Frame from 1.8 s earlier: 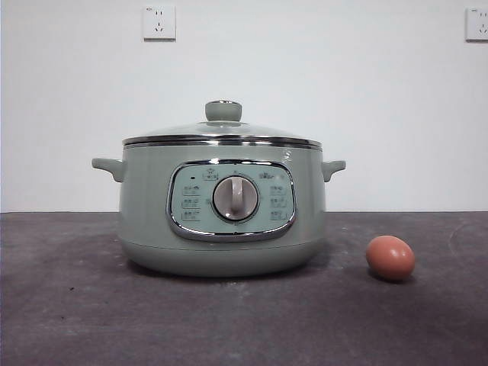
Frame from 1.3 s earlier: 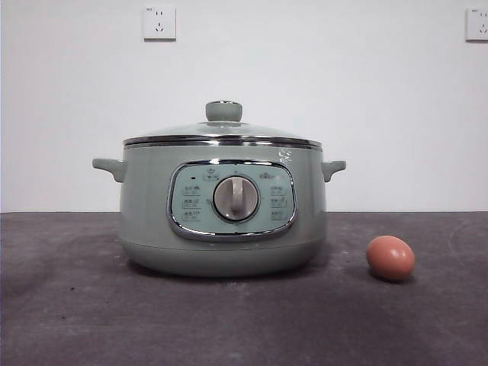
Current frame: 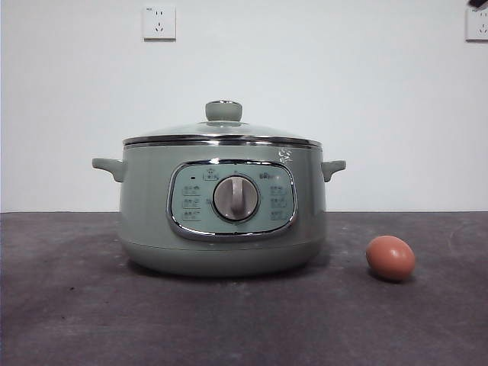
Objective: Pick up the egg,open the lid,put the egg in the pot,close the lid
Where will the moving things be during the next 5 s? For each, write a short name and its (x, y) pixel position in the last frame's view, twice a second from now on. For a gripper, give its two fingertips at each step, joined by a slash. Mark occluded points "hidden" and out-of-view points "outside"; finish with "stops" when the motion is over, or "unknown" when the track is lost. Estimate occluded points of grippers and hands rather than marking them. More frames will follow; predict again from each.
brown egg: (390, 258) (390, 258) (391, 258) (396, 244) (409, 180) (455, 59) (463, 52) (464, 53) (464, 53) (445, 50) (336, 84)
glass pot lid with knob: (223, 130) (223, 130) (223, 130) (223, 130) (223, 130) (223, 130) (223, 130) (223, 130) (222, 129) (206, 96) hidden
left gripper: outside outside outside outside outside (125, 41)/(174, 4) (187, 94)/(238, 74) (200, 122)/(250, 116) (207, 117)/(241, 114) (189, 77)/(225, 72) outside
right gripper: (473, 6)/(486, 34) (391, 165)/(463, 189) (362, 249)/(428, 249) (376, 252)/(418, 248) (388, 188)/(431, 185) (431, 63)/(482, 70) (440, 56)/(486, 63) (441, 56)/(486, 63) (441, 56)/(486, 63) (422, 52)/(469, 60) (317, 83)/(356, 91)

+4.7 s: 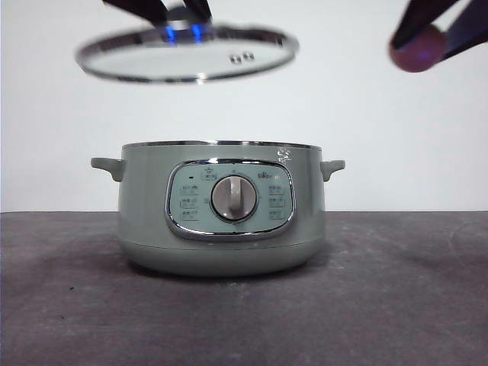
brown egg: (418, 47) (284, 107) hidden hidden hidden hidden hidden hidden hidden hidden hidden
glass pot lid with knob: (187, 51) hidden hidden hidden (124, 9) (193, 88) (216, 116) (220, 125) (223, 130) stops
left gripper: (167, 24)/(207, 20) outside outside outside outside (176, 63)/(216, 62) (200, 97)/(236, 93) (206, 109)/(241, 105) (209, 120)/(244, 117) (206, 121)/(245, 117) (174, 75)/(226, 57)
right gripper: (395, 47)/(442, 56) (267, 106)/(301, 113) (216, 176)/(248, 178) (206, 194)/(256, 195) outside outside outside outside outside outside outside

